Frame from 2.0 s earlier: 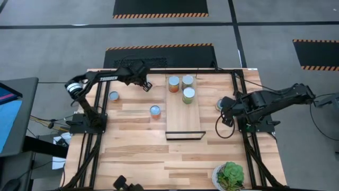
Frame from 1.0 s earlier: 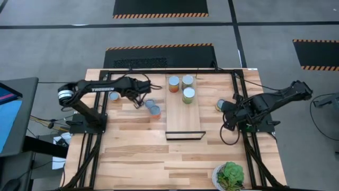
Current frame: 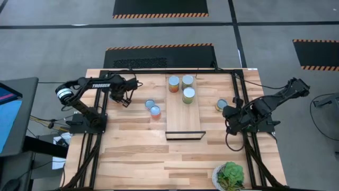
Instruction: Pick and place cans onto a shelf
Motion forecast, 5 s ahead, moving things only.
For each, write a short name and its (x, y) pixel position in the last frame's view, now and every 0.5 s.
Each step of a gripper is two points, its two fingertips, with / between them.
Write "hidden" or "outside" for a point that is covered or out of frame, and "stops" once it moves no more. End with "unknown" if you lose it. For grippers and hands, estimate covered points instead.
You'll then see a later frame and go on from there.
robot's left gripper: (115, 99)/(115, 99) (126, 106)/(126, 106) (138, 102)/(138, 102) (128, 108)/(128, 108) (129, 107)/(129, 107) (129, 105)/(129, 105) (131, 105)/(131, 105) (131, 105)/(131, 105) (142, 106)/(142, 106) (151, 113)/(151, 113) (151, 115)/(151, 115)
robot's right gripper: (223, 118)/(223, 117) (223, 118)/(223, 117) (224, 117)/(224, 116) (224, 110)/(224, 110) (221, 108)/(221, 106) (220, 110)/(222, 106) (221, 109)/(221, 109) (215, 111)/(215, 111) (204, 113)/(204, 113) (198, 114)/(198, 113) (195, 114)/(195, 112)

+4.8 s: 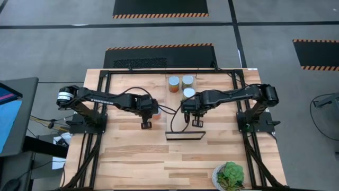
orange-pink can: (156, 112) (156, 113) (156, 113) (156, 113) hidden hidden hidden (177, 109) hidden hidden hidden
robot's left gripper: (152, 115)/(152, 115) (152, 115)/(152, 115) (155, 115)/(155, 116) (155, 114)/(155, 118) (155, 115)/(155, 119) (156, 114)/(156, 114) (169, 111)/(169, 111) (176, 111)/(176, 111) (178, 114)/(178, 114) stops
robot's right gripper: (196, 113)/(196, 113) (194, 114)/(195, 112) (194, 114)/(194, 112) (197, 113)/(197, 110) (210, 116)/(210, 113) (224, 130)/(224, 127) (228, 139)/(228, 137) stops

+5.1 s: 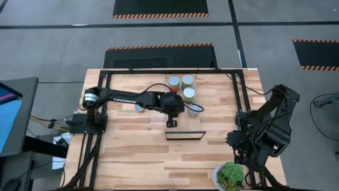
robot's left gripper: (180, 112)/(180, 113) (165, 110)/(165, 111) (172, 109)/(172, 110) (155, 110)/(155, 111) (143, 105)/(143, 105) (136, 102)/(137, 103) (139, 104)/(139, 105) stops
robot's right gripper: (226, 141)/(226, 139) (229, 144)/(229, 141) (228, 145)/(228, 142) (224, 138)/(224, 135) (215, 105)/(217, 103) (211, 104)/(211, 102) (203, 109)/(204, 107) (199, 112)/(200, 110) (200, 106)/(201, 104) (197, 103)/(198, 101) (196, 106)/(197, 104)

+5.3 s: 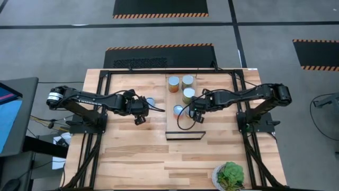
small flat silver-lidded can: (150, 103) (150, 103) (150, 103) hidden hidden hidden hidden hidden (174, 127) (177, 129) (177, 129)
robot's left gripper: (141, 106)/(141, 106) (141, 106)/(141, 106) (146, 105)/(146, 105) (152, 106)/(152, 106) (152, 104)/(153, 108) (152, 109)/(152, 109) (160, 118)/(160, 118) (169, 125)/(169, 125) (173, 129)/(173, 130) (170, 129)/(170, 130) (145, 114)/(145, 115)
robot's right gripper: (196, 108)/(197, 106) (196, 112)/(197, 110) (202, 107)/(203, 104) (225, 104)/(226, 102) (231, 114)/(232, 112) stops

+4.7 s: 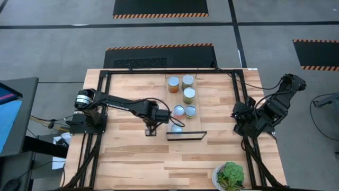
robot's left gripper: (155, 122)/(155, 123) (141, 114)/(141, 115) (137, 113)/(137, 114) (138, 110)/(138, 112) (138, 108)/(138, 110) (139, 107)/(139, 108) (139, 108)/(139, 109) (137, 108)/(137, 109) (138, 109)/(138, 110) (143, 119)/(143, 119) (148, 130)/(148, 130)

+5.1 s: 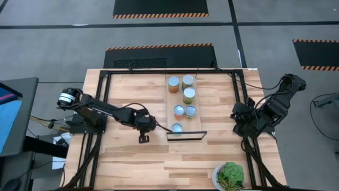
robot's left gripper: (150, 129)/(150, 129) (161, 115)/(161, 115) (182, 110)/(182, 110) (189, 122)/(189, 122) (191, 124)/(191, 124) (192, 126)/(192, 126) (192, 125)/(192, 126) (192, 125)/(192, 126) (191, 123)/(191, 126) (178, 109)/(178, 112) (142, 110)/(143, 114)
robot's right gripper: (230, 117)/(231, 115) (230, 117)/(231, 115) (230, 117)/(231, 115) (230, 117)/(231, 115) (230, 117)/(231, 115) (230, 117)/(231, 115) (230, 117)/(231, 115) (230, 118)/(231, 115) (230, 118)/(231, 115) (230, 117)/(230, 114) (211, 120)/(211, 117)

